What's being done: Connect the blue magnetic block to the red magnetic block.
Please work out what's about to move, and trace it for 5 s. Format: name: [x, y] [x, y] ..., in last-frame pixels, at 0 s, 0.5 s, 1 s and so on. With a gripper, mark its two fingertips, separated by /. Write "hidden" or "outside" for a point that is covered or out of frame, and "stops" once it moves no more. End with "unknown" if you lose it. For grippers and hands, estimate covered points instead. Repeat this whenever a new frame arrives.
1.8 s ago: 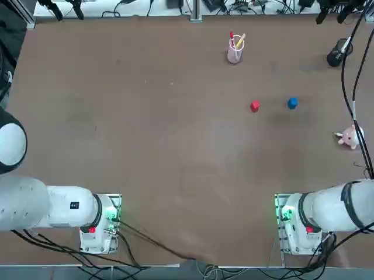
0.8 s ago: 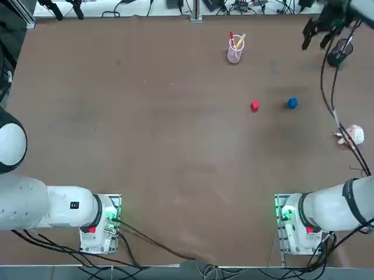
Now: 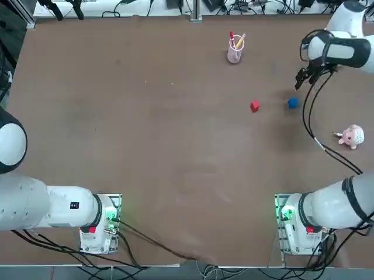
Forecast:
right gripper: [296, 89]/[310, 83] [292, 96]/[306, 91] [289, 100]/[302, 95] [288, 103]/[300, 99] [288, 105]/[298, 102] [288, 104]/[297, 100] [284, 103]/[294, 98] [282, 96]/[294, 92] [281, 87]/[295, 84] [266, 92]/[280, 86] [257, 100]/[271, 94]

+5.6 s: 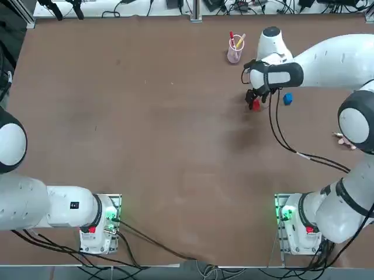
red magnetic block: [255, 106] [255, 106] [256, 106] [259, 100] [263, 95] [266, 89] [270, 90] [273, 92] [277, 94] [278, 95] [280, 96]
right gripper: [251, 108]/[264, 103] [251, 111]/[264, 105] [252, 113]/[263, 107] [255, 106]/[265, 104] [258, 100]/[268, 101] [261, 94]/[270, 97] [265, 93]/[272, 99] [268, 93]/[273, 101] [272, 92]/[275, 102] [273, 93]/[276, 103] [275, 94]/[277, 104]

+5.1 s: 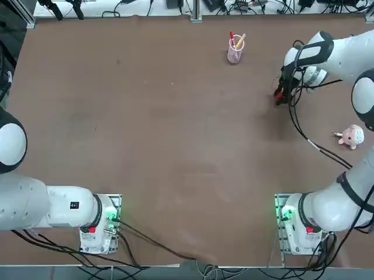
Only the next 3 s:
right gripper: [275, 94]/[278, 104] [276, 90]/[278, 106] [276, 73]/[282, 89] [291, 51]/[305, 64] [305, 34]/[323, 39] [313, 23]/[333, 24] [314, 21]/[335, 21]

